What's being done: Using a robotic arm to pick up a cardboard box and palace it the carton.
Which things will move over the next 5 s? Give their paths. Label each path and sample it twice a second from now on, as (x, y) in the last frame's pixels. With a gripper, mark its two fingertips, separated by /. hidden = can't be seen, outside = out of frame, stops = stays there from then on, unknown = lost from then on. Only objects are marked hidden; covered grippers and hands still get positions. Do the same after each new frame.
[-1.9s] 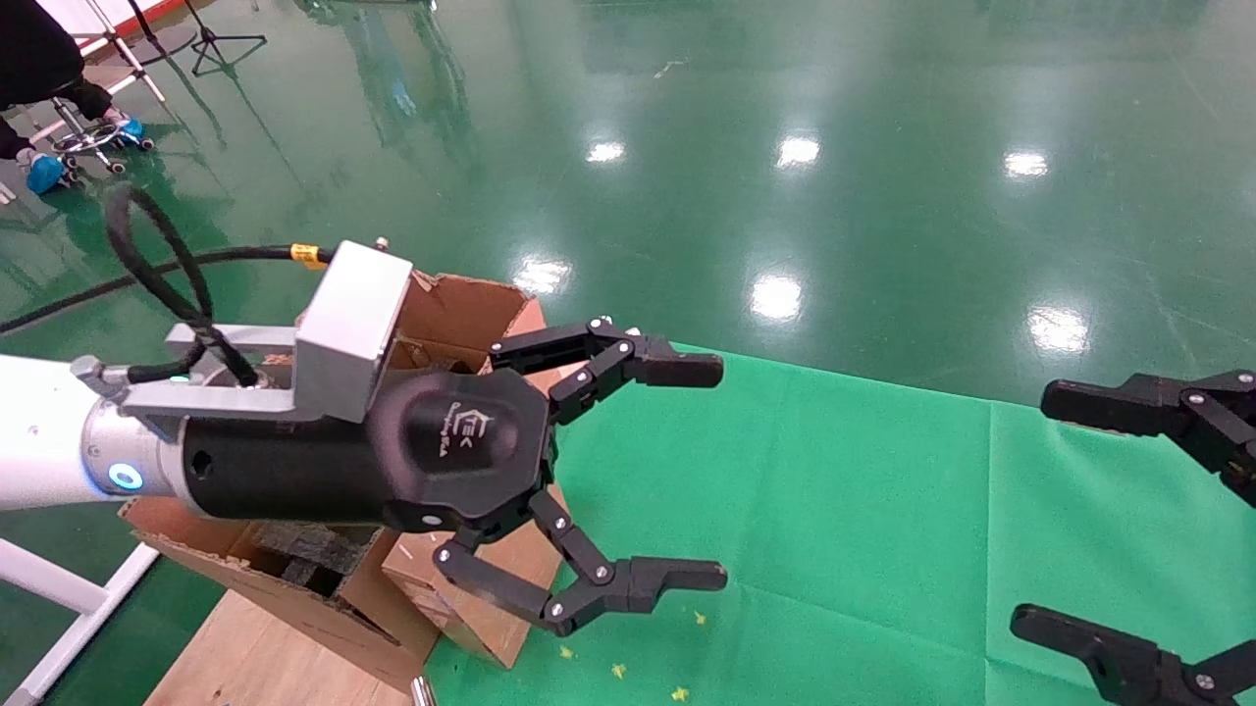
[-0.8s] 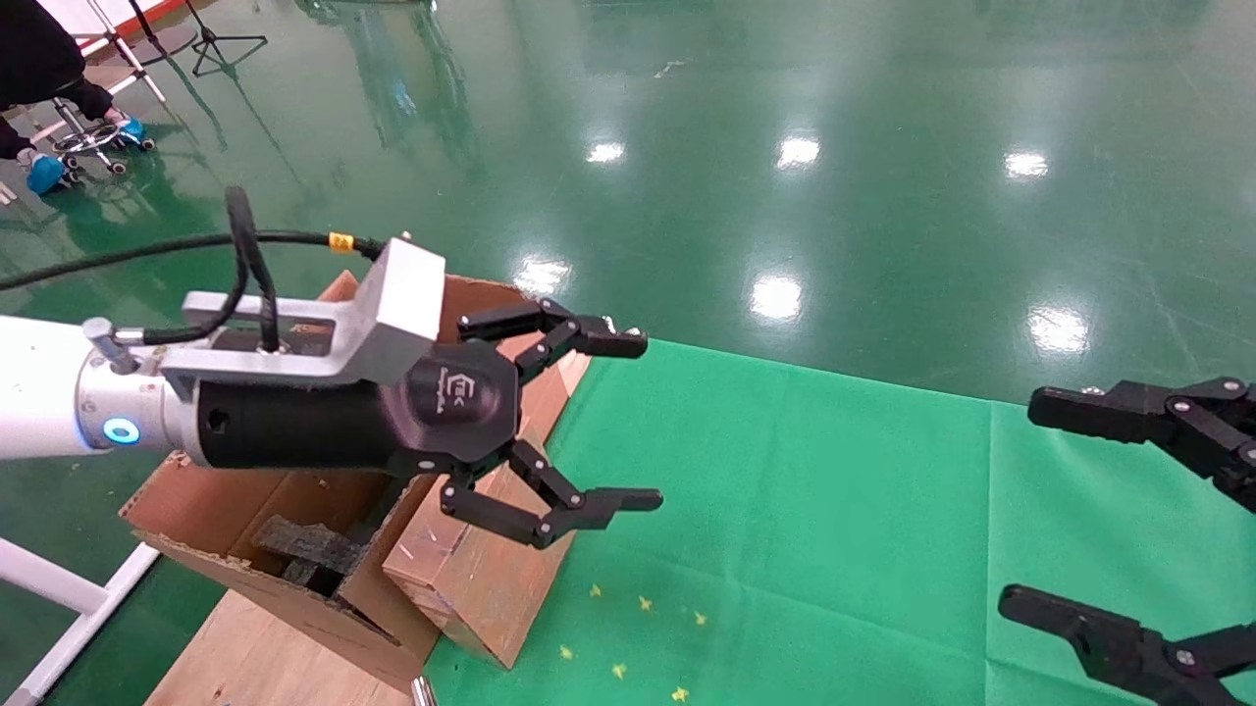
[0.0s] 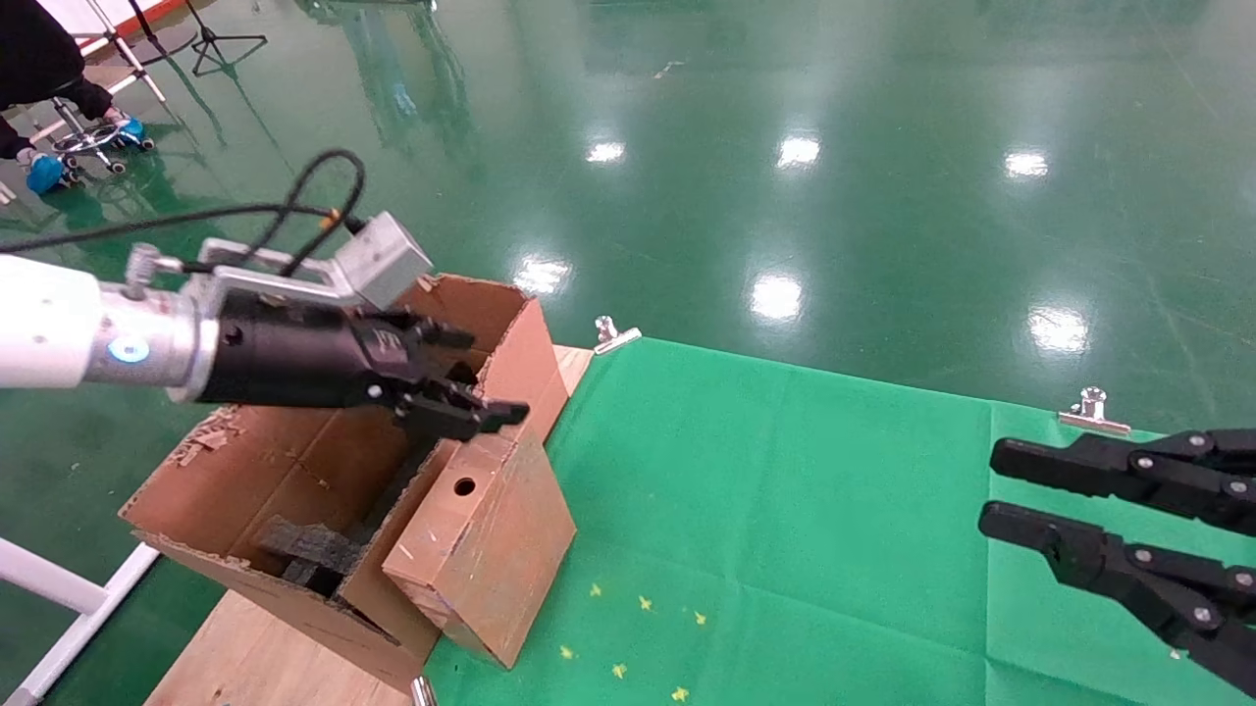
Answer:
small brown cardboard box: (481, 537) (473, 535) (483, 535) (481, 537) (481, 537) (481, 537) (479, 537) (478, 499) (474, 356) (364, 372) (253, 388)
robot's left gripper: (525, 456)/(494, 387) (506, 494)/(473, 430) (508, 495)/(477, 429) (507, 519)/(479, 450) (505, 524)/(477, 456) (505, 529)/(478, 461) (506, 524)/(482, 464) (510, 496)/(495, 460) (463, 292)/(451, 267) (300, 304)/(285, 284) (268, 342)/(251, 328)

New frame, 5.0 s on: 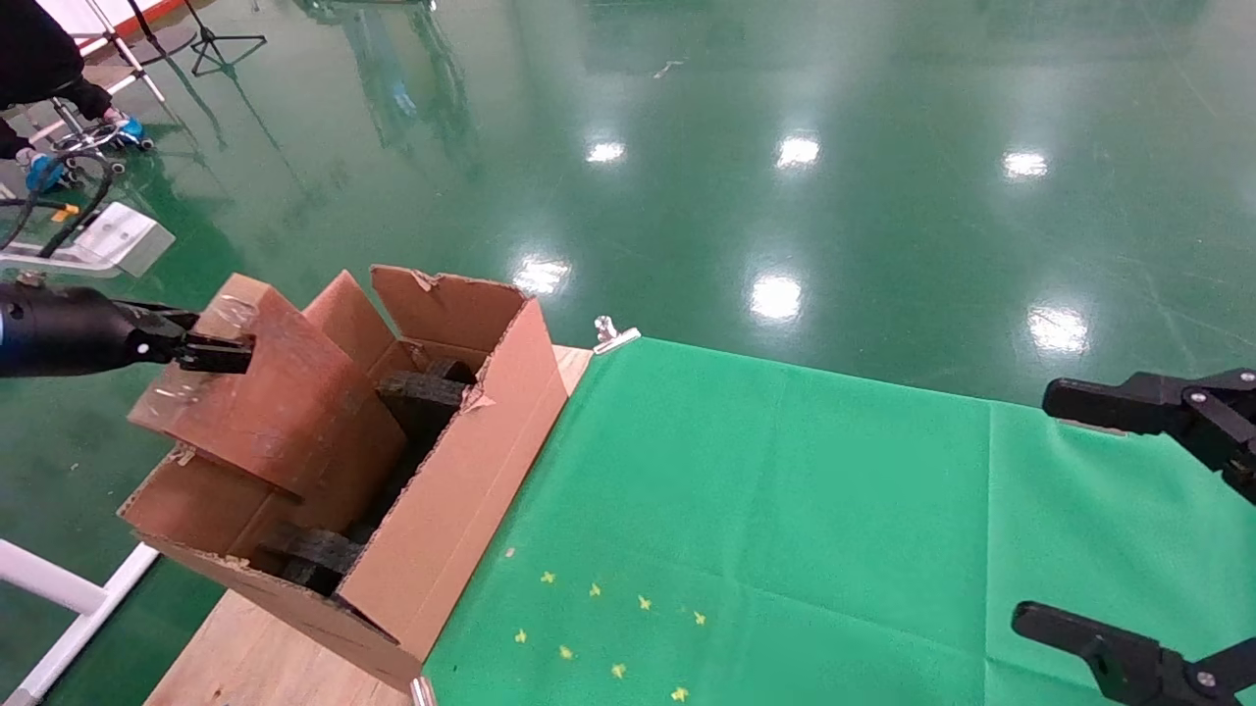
small brown cardboard box: (253, 388) (285, 424) (307, 449) (318, 449) (341, 464) (361, 494) (361, 494) (361, 494) (361, 494) (361, 494) hidden
robot's left gripper: (268, 342)/(251, 328) (290, 386)/(276, 375) (323, 429)/(311, 419) (330, 436)/(316, 424) (335, 441)/(309, 420) (381, 406)/(346, 368) (421, 389)/(385, 342) (501, 396)/(471, 341) (588, 421)/(565, 348) (661, 478)/(648, 372) (713, 598)/(717, 427)

